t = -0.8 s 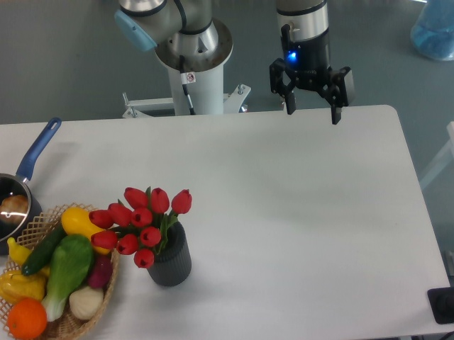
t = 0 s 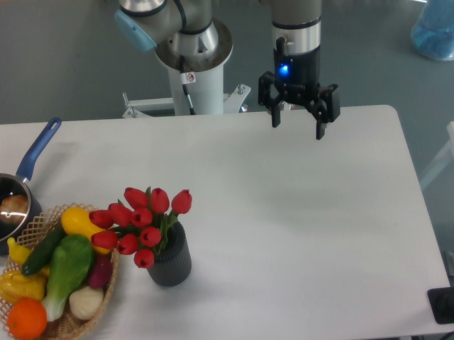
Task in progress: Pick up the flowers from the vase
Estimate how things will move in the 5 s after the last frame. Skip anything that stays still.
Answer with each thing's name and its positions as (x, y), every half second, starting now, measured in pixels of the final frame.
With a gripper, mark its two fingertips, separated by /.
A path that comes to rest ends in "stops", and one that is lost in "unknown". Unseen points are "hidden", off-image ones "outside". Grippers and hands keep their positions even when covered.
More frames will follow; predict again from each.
gripper: (318, 136)/(278, 125) (303, 151)/(260, 139) (264, 173)/(224, 156) (214, 202)/(180, 176) (192, 223)/(162, 193) (184, 231)/(155, 200) (177, 243)/(149, 210) (171, 247)/(144, 213) (169, 246)/(142, 211) (168, 246)/(142, 212) (163, 247)/(142, 218)

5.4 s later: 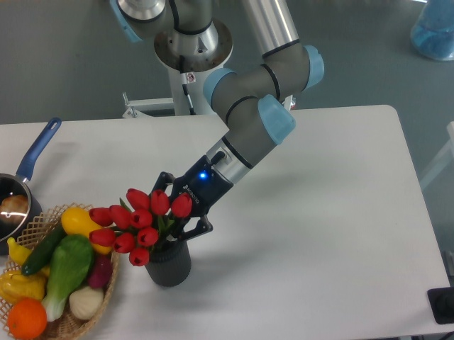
red tulip bouquet: (140, 226) (140, 225) (140, 223) (137, 213) (135, 199) (131, 186) (124, 166) (118, 147) (159, 145) (200, 144) (241, 143)
gripper: (159, 244)/(145, 225) (157, 243)/(146, 227) (157, 242)/(145, 226) (151, 236)/(139, 219) (153, 224)/(140, 207) (147, 211)/(133, 194) (145, 196)/(130, 179) (137, 178)/(120, 160) (131, 167)/(113, 149) (212, 165)/(190, 150) (257, 174)/(235, 160)

